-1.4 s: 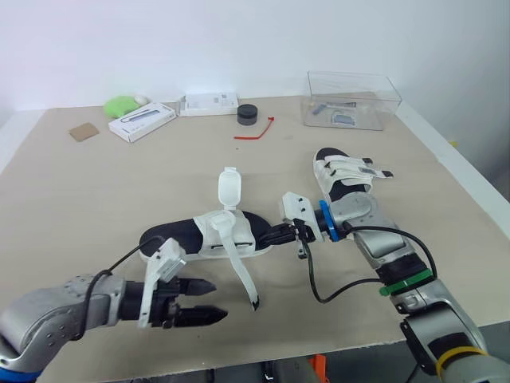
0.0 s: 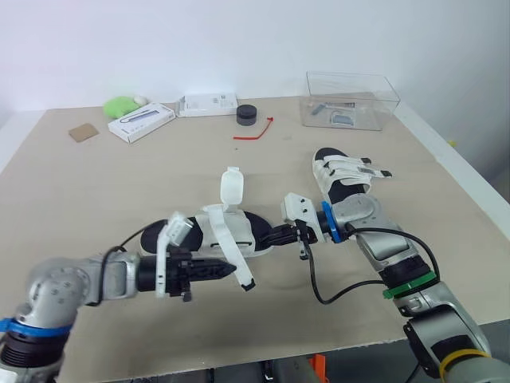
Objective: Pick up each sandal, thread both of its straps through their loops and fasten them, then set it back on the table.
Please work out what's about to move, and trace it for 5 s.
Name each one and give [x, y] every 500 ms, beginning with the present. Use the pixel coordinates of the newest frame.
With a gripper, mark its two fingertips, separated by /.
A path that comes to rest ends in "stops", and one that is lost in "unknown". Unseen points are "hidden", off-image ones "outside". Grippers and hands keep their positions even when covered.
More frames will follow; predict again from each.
left gripper: [237, 268]/[232, 266] [211, 233]/[207, 233] [206, 224]/[202, 224] [209, 229]/[205, 228] [218, 235]/[214, 234] [219, 240]/[215, 237] [227, 225]/[223, 223] [231, 233]/[227, 231] [226, 243]/[222, 233] [214, 245]/[210, 220] [210, 302]/[204, 274]

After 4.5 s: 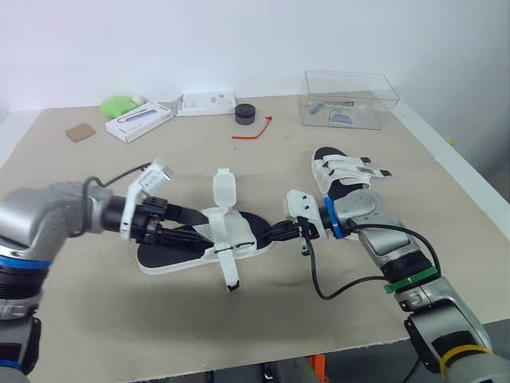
white and black sandal: [207, 237] [206, 239] [207, 235] [211, 231] [212, 231] [212, 231] [209, 233] [210, 231] [211, 231] [213, 231] [213, 228]
left gripper: [214, 245]/[210, 220] [210, 302]/[204, 274] [226, 292]/[215, 265] [235, 277]/[225, 256] [229, 295]/[224, 291] [222, 299]/[218, 289] [237, 205]/[223, 254] [245, 253]/[225, 293] [256, 258]/[238, 287] [249, 238]/[245, 240] [238, 222]/[235, 225]

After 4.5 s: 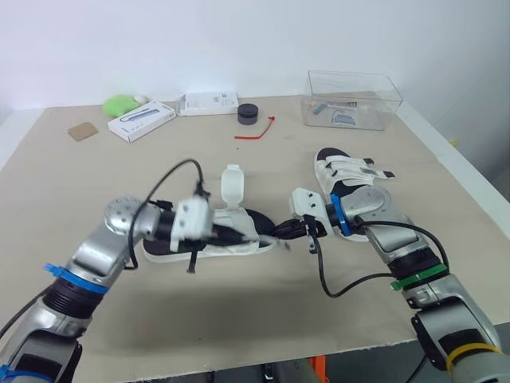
left gripper: [249, 238]/[245, 240] [238, 222]/[235, 225] [227, 207]/[224, 210] [218, 201]/[215, 205] [224, 177]/[221, 180] [226, 199]/[223, 202] [231, 205]/[228, 207] [239, 199]/[235, 202] [246, 194]/[242, 196] [254, 188]/[249, 191] [257, 163]/[252, 166]
right gripper: [268, 232]/[271, 238] [268, 232]/[271, 238] [268, 232]/[272, 238] [269, 232]/[272, 238] [270, 231]/[273, 237] [271, 230]/[274, 235] [260, 226]/[263, 231] [261, 227]/[264, 232] stops

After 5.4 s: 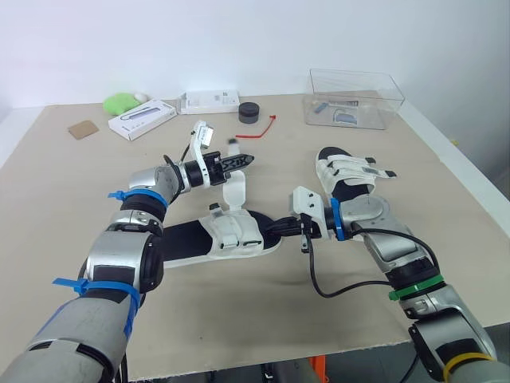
left gripper: [254, 157]/[250, 161] [258, 187]/[255, 190] [255, 223]/[252, 226] [230, 217]/[230, 208] [219, 245]/[219, 230] [231, 289]/[229, 274] [246, 277]/[241, 265] [251, 263]/[246, 260] [241, 229]/[237, 229] [258, 223]/[254, 223] [261, 231]/[257, 231]

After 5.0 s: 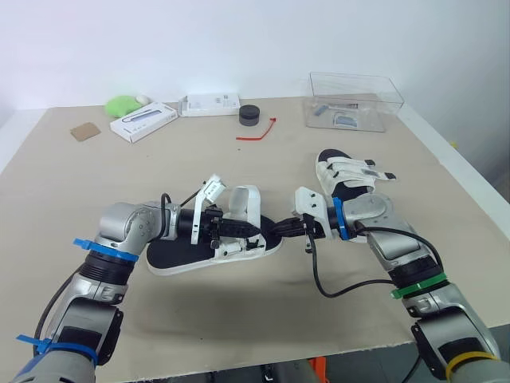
left gripper: [261, 231]/[257, 231] [264, 236]/[260, 234] [266, 240]/[262, 238] [266, 241]/[262, 238] [265, 235]/[261, 234] [263, 230]/[259, 229] [254, 238]/[252, 231] [226, 237]/[227, 217] [211, 298]/[216, 269] [229, 311]/[227, 282] [238, 288]/[233, 261]

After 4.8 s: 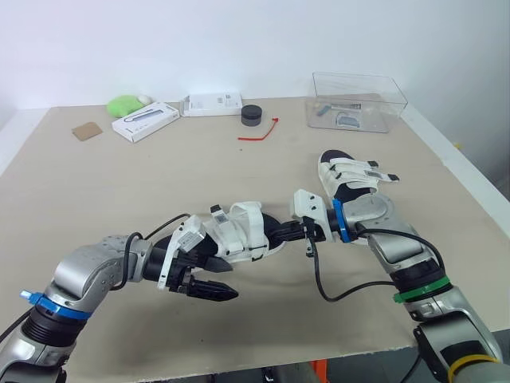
white and black sandal: [221, 240] [225, 228] [227, 224] [228, 224] [229, 221] [230, 217] stops
left gripper: [239, 294]/[233, 268] [236, 278]/[231, 251] [227, 281]/[227, 252] [218, 303]/[225, 272] [229, 289]/[230, 259] [240, 275]/[235, 245] [250, 263]/[240, 234] [256, 263]/[244, 234] [261, 263]/[248, 233] [259, 259]/[253, 250] [256, 255]/[252, 252]

